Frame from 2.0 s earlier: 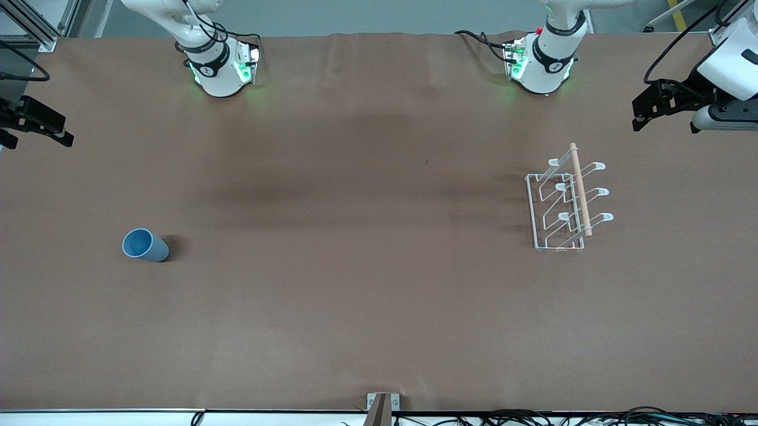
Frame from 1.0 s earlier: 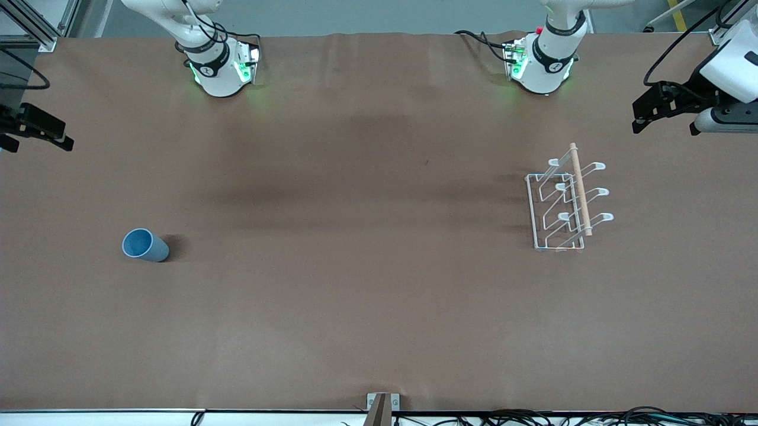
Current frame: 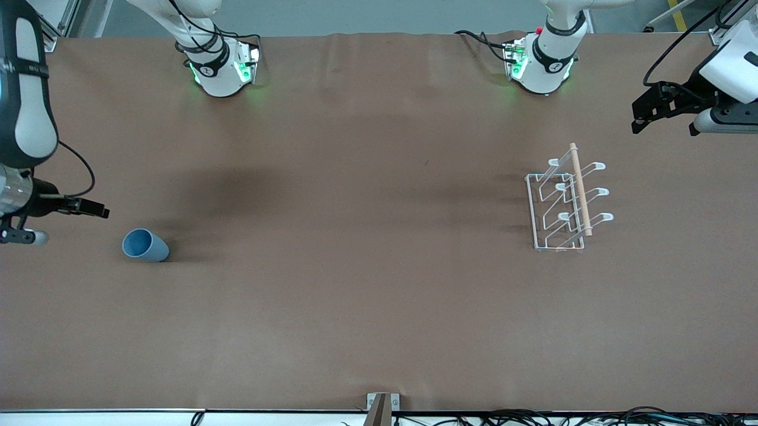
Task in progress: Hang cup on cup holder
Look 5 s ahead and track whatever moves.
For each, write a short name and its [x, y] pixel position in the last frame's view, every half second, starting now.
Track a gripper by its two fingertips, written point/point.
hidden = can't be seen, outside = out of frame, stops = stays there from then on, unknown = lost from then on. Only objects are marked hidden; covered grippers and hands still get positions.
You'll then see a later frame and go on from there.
blue cup: [146, 245] [146, 245] [146, 245] [144, 243] [160, 229] [211, 199] [272, 171] [312, 157] [325, 152] stops
robot's left gripper: [636, 130]/[689, 131] [636, 130]/[689, 131] [636, 129]/[689, 131] [635, 129]/[688, 131] [634, 129]/[688, 131] [624, 128]/[675, 132] [513, 91]/[560, 110] [400, 68]/[437, 100] [333, 75]/[359, 112] [320, 115]/[337, 152] [323, 125]/[336, 161]
robot's right gripper: [70, 210]/[104, 213] [98, 227]/[128, 231] [112, 236]/[136, 239] [128, 241]/[130, 241] [129, 233]/[131, 233] [200, 199]/[201, 199] [262, 177]/[263, 176] [298, 165]/[299, 164] [313, 159]/[314, 159] [323, 156]/[323, 155] [322, 156]/[323, 155]

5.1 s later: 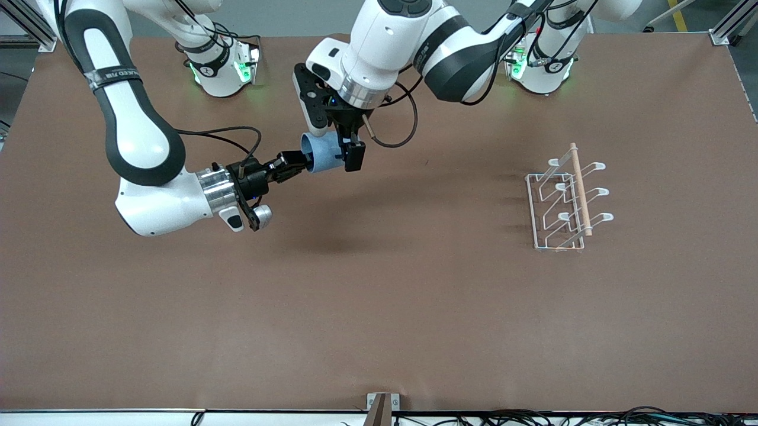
blue cup: [328, 150] [316, 147] [318, 148] [410, 164] [502, 180] [555, 192] [563, 198] [570, 205] [570, 208] [566, 211] [558, 219]
robot's left gripper: [324, 127]/[337, 164] [322, 137]/[333, 172] [324, 144]/[331, 170] [410, 156]/[421, 182] [535, 165]/[548, 191] [586, 175]/[592, 202] [599, 195]/[601, 223] [593, 198]/[593, 225] [594, 196]/[595, 222] [586, 199]/[587, 224] [579, 198]/[584, 230]
robot's right gripper: [322, 155]/[322, 154] [311, 150]/[311, 149] [312, 152]/[312, 150] [307, 152]/[312, 141] [255, 177]/[270, 161] [176, 188]/[204, 172] [121, 192]/[161, 182] [100, 177]/[147, 169] [78, 170]/[128, 164] [48, 158]/[99, 156] [46, 150]/[98, 149]

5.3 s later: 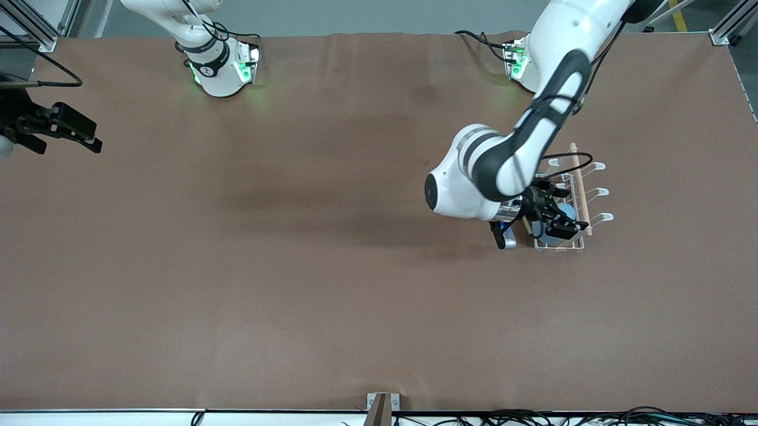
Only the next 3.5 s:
robot's left gripper: [571, 195]/[587, 225] [560, 184]/[601, 202] [584, 164]/[639, 177] [604, 153]/[659, 164] [610, 145]/[666, 150] [608, 128]/[662, 130] [620, 121]/[671, 121] [628, 124]/[680, 123]
robot's right gripper: [47, 149]/[98, 148] [34, 145]/[86, 145] [26, 143]/[78, 144] [26, 144]/[78, 142] [29, 145]/[81, 142] [30, 147]/[82, 144] stops

